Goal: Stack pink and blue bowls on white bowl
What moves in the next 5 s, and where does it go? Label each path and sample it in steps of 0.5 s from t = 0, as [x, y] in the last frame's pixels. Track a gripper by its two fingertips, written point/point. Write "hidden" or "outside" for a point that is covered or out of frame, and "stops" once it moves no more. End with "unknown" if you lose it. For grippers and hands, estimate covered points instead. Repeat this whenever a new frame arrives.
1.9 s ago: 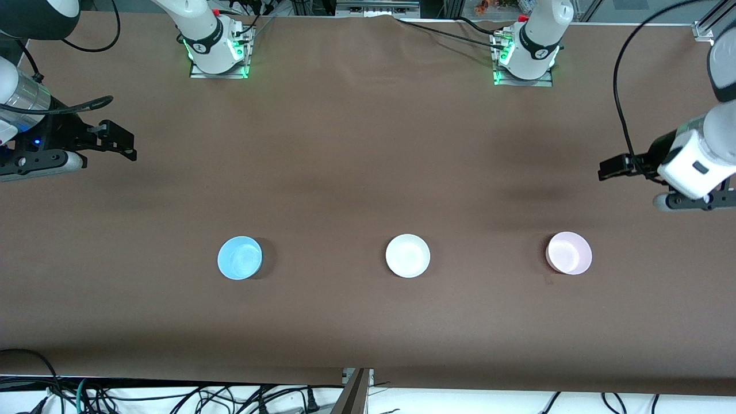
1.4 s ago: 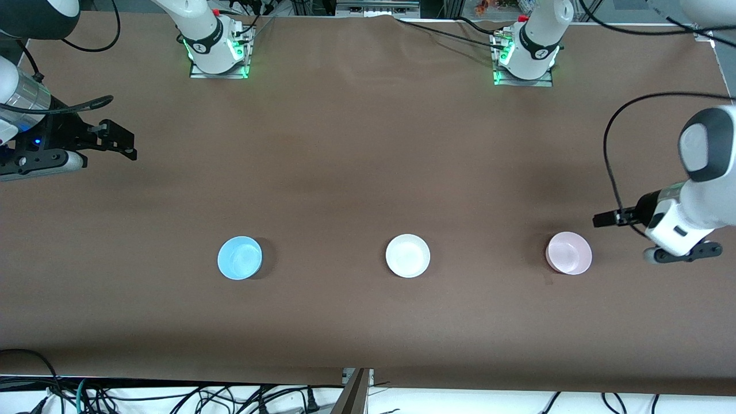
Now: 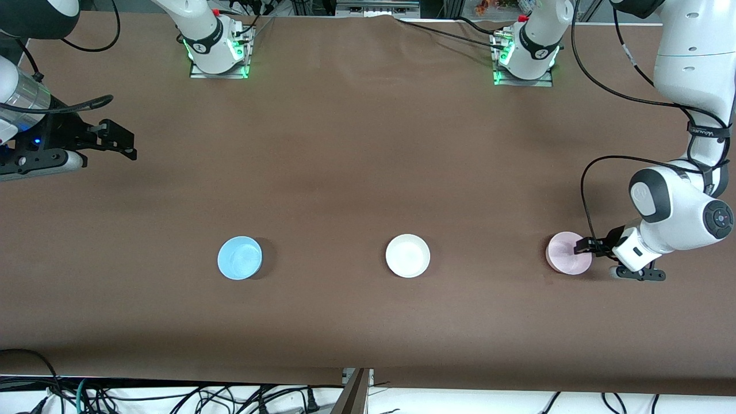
pink bowl: [569, 253] [567, 252] [551, 250] [491, 247] [427, 242] [411, 246] stops
robot's left gripper: [574, 251]/[596, 254] [582, 251]/[587, 252] [578, 251]/[578, 251] [507, 247]/[508, 247] [439, 240]/[440, 240] [428, 246]/[429, 246] [426, 247]/[427, 247] [427, 247]/[428, 247] [421, 247]/[432, 247] [435, 245]/[466, 242] [529, 208]/[568, 205]
robot's right gripper: [88, 163]/[133, 156] [88, 163]/[132, 157] [87, 163]/[132, 157] [85, 166]/[131, 160] [105, 189]/[147, 183] [136, 222]/[174, 216] [143, 222]/[182, 216] [156, 227]/[192, 221] [182, 241]/[215, 236] [206, 252]/[230, 248] [219, 253]/[227, 252]

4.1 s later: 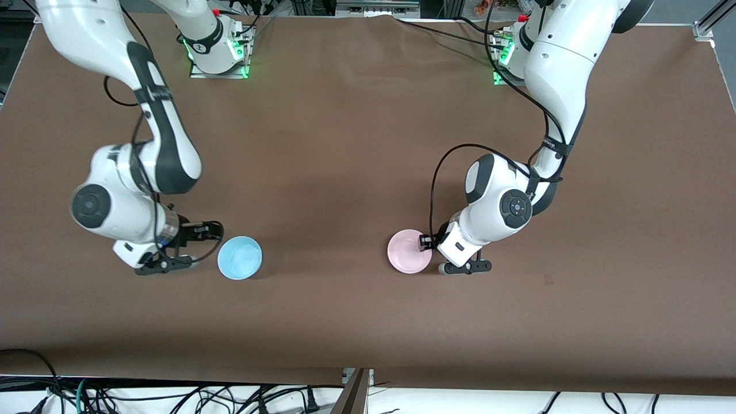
blue bowl: [239, 258] [239, 258] [247, 253] [293, 249] [366, 245] [402, 245] [407, 245] stops
robot's left gripper: [419, 248]/[433, 247] [448, 241]/[480, 238] [540, 202]/[579, 200] [596, 169]/[637, 169] stops
robot's right gripper: [186, 243]/[219, 238] [208, 253]/[230, 249] [221, 253]/[228, 253] [258, 253]/[258, 253] [356, 232]/[356, 232] [388, 237]/[389, 238] [396, 232]/[397, 233] [392, 235]/[392, 235] [391, 235]/[392, 235] [390, 237]/[390, 237] [382, 232]/[396, 239]

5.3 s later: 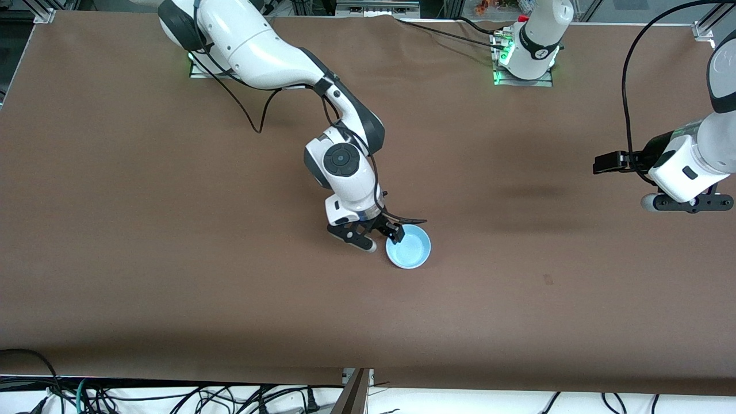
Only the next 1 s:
robot's right gripper: [372, 231]/[395, 241] [300, 226]/[335, 237] [170, 195]/[210, 197]

